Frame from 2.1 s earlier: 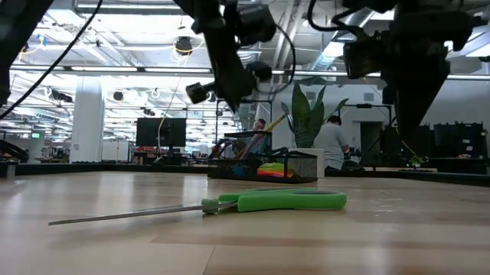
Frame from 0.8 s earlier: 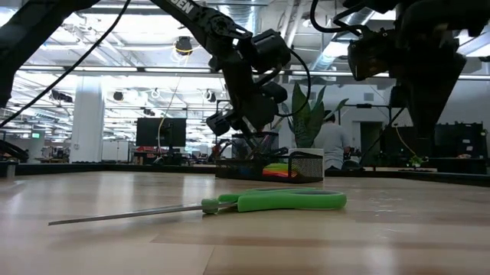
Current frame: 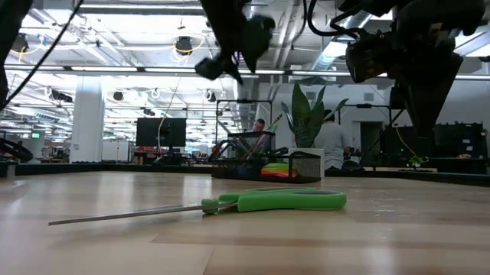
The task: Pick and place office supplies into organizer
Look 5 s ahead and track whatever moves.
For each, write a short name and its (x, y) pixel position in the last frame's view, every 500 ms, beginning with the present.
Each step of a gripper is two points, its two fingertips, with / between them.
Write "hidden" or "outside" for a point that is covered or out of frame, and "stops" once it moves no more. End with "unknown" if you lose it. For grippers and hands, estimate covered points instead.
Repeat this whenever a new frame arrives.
green-handled scissors: (230, 204) (230, 204) (230, 204) (231, 204) (232, 203) (222, 197) (259, 94) (272, 70) (260, 93) (253, 99) (253, 112)
robot's left gripper: (255, 76)/(244, 86) (266, 67)/(273, 61) (289, 149)/(300, 144) (287, 149)/(296, 142) (269, 199)/(279, 203) (280, 215)/(281, 215) (282, 73)/(283, 73) (276, 56)/(277, 56) (260, 76)/(260, 76) (248, 99)/(248, 99) (250, 96)/(250, 96)
robot's right gripper: (429, 139)/(427, 142) (390, 57)/(384, 63) (360, 51)/(358, 56) (338, 47)/(337, 52) (331, 48)/(330, 52) (334, 44)/(332, 48) outside outside outside outside outside

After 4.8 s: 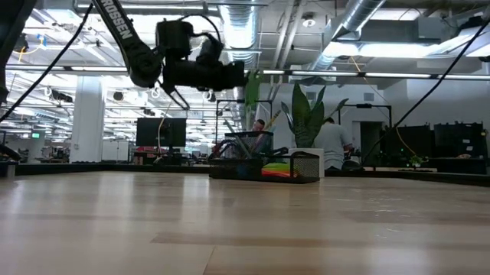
green-handled scissors: (251, 99) (258, 126) (265, 118) (264, 87) (265, 118) (265, 126) stops
robot's left gripper: (248, 82)/(248, 82) (257, 110)/(257, 110) (259, 109)/(266, 109) (249, 59)/(259, 58) (258, 114)/(265, 116) (249, 109)/(257, 113) (221, 61)/(226, 63) (155, 45)/(156, 29) (146, 39)/(140, 19) (139, 33)/(130, 11) (136, 76)/(135, 58)
robot's right gripper: outside outside outside outside outside outside outside outside (382, 14)/(379, 19) outside/(405, 5) (376, 85)/(375, 89)

